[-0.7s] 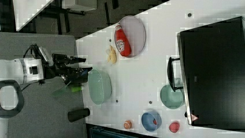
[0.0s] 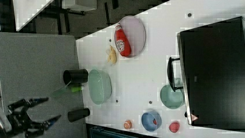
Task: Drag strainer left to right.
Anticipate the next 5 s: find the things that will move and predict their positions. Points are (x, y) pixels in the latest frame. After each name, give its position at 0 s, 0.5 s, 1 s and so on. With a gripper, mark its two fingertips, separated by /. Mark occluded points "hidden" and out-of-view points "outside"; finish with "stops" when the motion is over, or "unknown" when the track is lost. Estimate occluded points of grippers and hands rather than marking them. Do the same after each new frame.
green oval strainer: (100, 87) (100, 87) (100, 87) (100, 87) (102, 86) (104, 86) (105, 85) (109, 84) (113, 83) (117, 82) (125, 82)
black robot gripper: (48, 99)/(61, 116) (63, 94)/(73, 109) (79, 89)/(84, 103) (94, 84)/(96, 97) (101, 78)/(105, 92) (105, 77)/(108, 92) (107, 77)/(109, 93) (111, 75)/(113, 91) (116, 73)/(118, 89) (121, 71)/(122, 88) (130, 70)/(131, 88)

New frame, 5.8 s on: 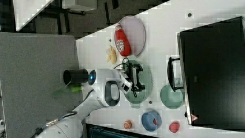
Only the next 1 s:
green oval strainer: (138, 81) (142, 80) (145, 80)
black robot gripper: (143, 69)/(145, 88) (150, 69)/(151, 88) (154, 69)/(154, 88)

